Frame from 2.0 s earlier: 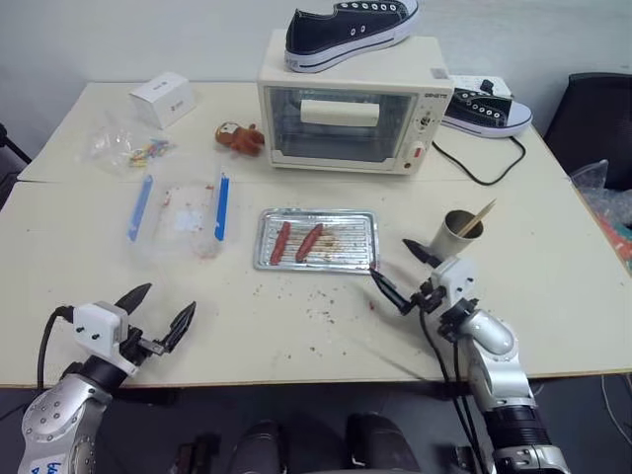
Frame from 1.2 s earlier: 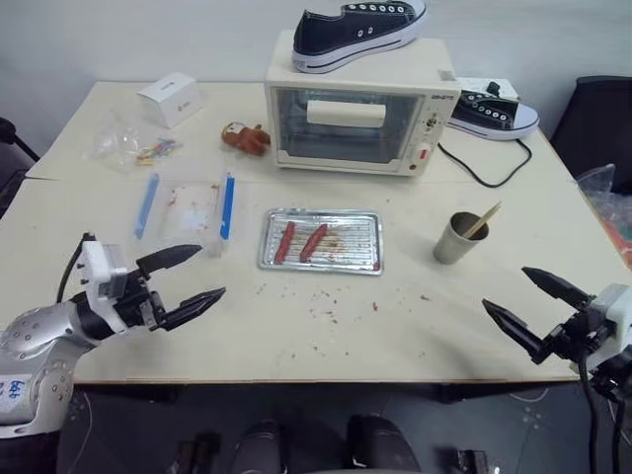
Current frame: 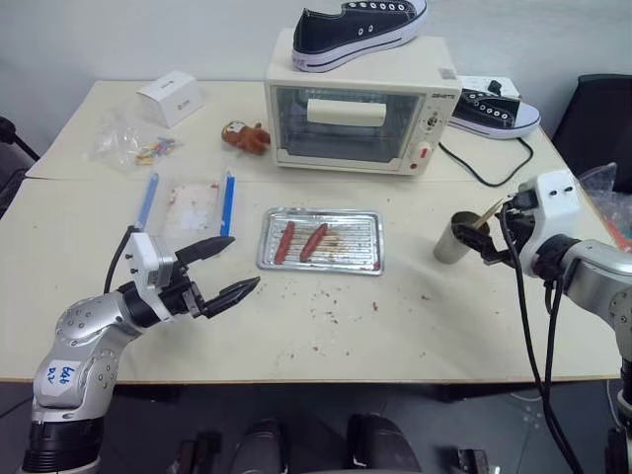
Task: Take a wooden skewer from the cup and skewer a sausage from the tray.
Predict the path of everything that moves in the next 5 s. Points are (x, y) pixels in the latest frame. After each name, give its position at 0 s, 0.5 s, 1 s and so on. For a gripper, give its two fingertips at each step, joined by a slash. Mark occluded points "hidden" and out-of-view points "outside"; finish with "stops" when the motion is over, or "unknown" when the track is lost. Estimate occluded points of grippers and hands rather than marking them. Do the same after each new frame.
wooden skewer: (475, 228) (470, 225) (464, 227) (457, 228) (452, 227) (456, 225) (458, 223) (458, 225) (457, 227) (453, 236) (437, 218)
wooden skewer: (474, 229) (470, 226) (464, 227) (458, 228) (452, 228) (456, 226) (457, 224) (458, 225) (459, 225) (460, 238) (457, 246)
metal cup: (461, 238) (461, 238) (461, 238) (461, 238) (461, 238) (461, 238) (461, 238) (461, 238) (461, 238) (459, 251) (451, 256)
left gripper: (235, 238)/(261, 277) (235, 237)/(261, 276) (234, 237)/(260, 275) (234, 236)/(260, 275) (234, 236)/(260, 275) (236, 235)/(262, 275) (235, 234)/(261, 275) (233, 236)/(260, 275) (231, 237)/(259, 275) (231, 237)/(259, 276) (245, 224)/(273, 263)
right gripper: (452, 226)/(493, 212) (445, 221)/(485, 209) (437, 224)/(475, 208) (428, 227)/(464, 207) (425, 228)/(457, 204) (423, 222)/(455, 197) (427, 213)/(462, 190) (427, 223)/(461, 199) (427, 232)/(459, 208) (436, 223)/(449, 211) (433, 191)/(437, 186)

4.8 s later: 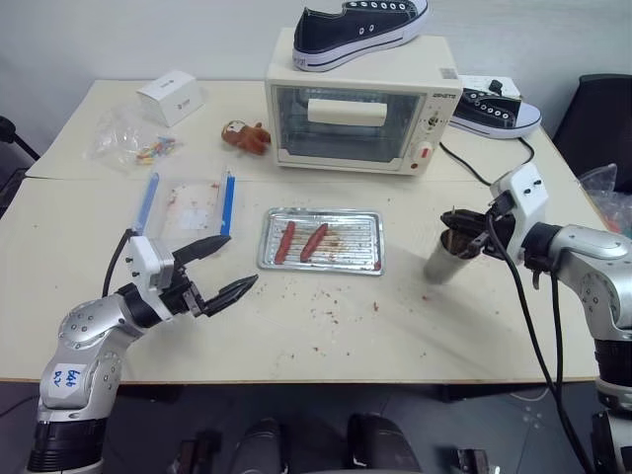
wooden skewer: (449, 241) (419, 183) (384, 141) (357, 155) (358, 155) (269, 189) (181, 260) (192, 255) (201, 251) stops
wooden skewer: (455, 246) (461, 246) (463, 247) (463, 246) (463, 246) (463, 246) (460, 245) (456, 243) (450, 241) (445, 239) (444, 239)
metal cup: (450, 257) (451, 254) (450, 251) (449, 251) (449, 251) (449, 251) (447, 251) (443, 249) (437, 247) (432, 245) (432, 245)
left gripper: (231, 237)/(259, 276) (266, 205)/(294, 245) (302, 171)/(331, 213) (324, 154)/(347, 180) (342, 161)/(347, 167) (264, 186)/(268, 192) (182, 253)/(186, 258) (193, 248)/(197, 253) (202, 245)/(206, 249) (204, 243)/(208, 248) (206, 240)/(209, 245)
right gripper: (440, 217)/(444, 212) (422, 153)/(426, 146) (397, 105)/(401, 97) (367, 121)/(371, 116) (369, 122)/(373, 117) (430, 170)/(443, 158) (479, 267)/(508, 226) (337, 256)/(345, 211) (295, 260)/(301, 222) (297, 261)/(300, 229) (301, 261)/(303, 233)

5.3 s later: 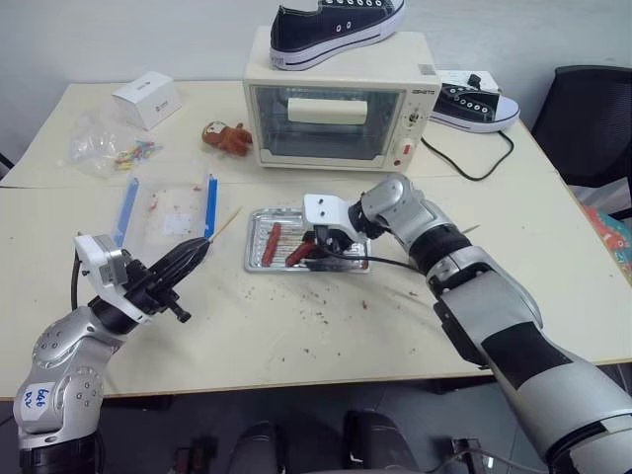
wooden skewer: (204, 245) (202, 245) (204, 245) (207, 252) (219, 276) (242, 280) (243, 279) (242, 280) (242, 283) (245, 285) (249, 283)
red sausage: (303, 250) (305, 247) (307, 246) (316, 246) (343, 250) (340, 259) (337, 265) stops
left gripper: (206, 238)/(210, 243) (204, 238)/(208, 243) (206, 238)/(210, 243) (210, 245)/(213, 250) (225, 268)/(227, 275) (248, 272)/(250, 279) (249, 271)/(250, 278) (247, 272)/(249, 279) (248, 276)/(249, 282) (251, 277)/(252, 284) (254, 275)/(255, 282)
right gripper: (303, 262)/(305, 235) (311, 253)/(312, 238) (315, 250)/(315, 239) (324, 250)/(325, 241) (352, 257)/(355, 245) (348, 266)/(351, 254) (345, 272)/(348, 260) stops

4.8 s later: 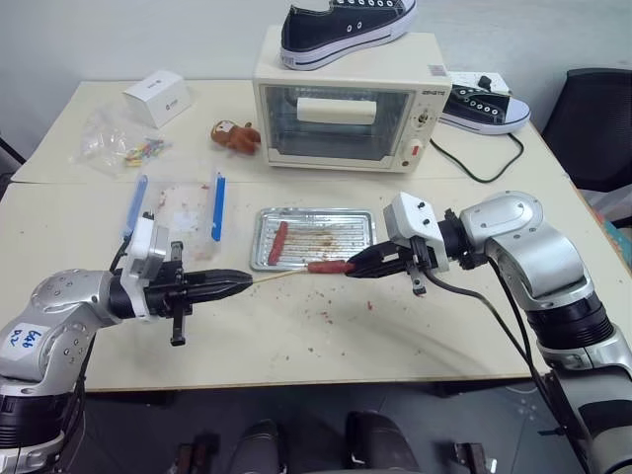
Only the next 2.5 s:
wooden skewer: (247, 283) (252, 283) (261, 278) (264, 276) (234, 265) (157, 216)
red sausage: (338, 267) (333, 265) (322, 263) (316, 264) (281, 243) (177, 183)
left gripper: (252, 276)/(253, 282) (257, 275)/(259, 282) (266, 272)/(268, 277) (270, 271)/(271, 277) (238, 260)/(241, 265) (156, 211)/(161, 213)
right gripper: (345, 275)/(348, 262) (340, 271)/(343, 259) (331, 268)/(333, 255) (326, 275)/(323, 256) (344, 266)/(340, 212) (374, 261)/(394, 204)

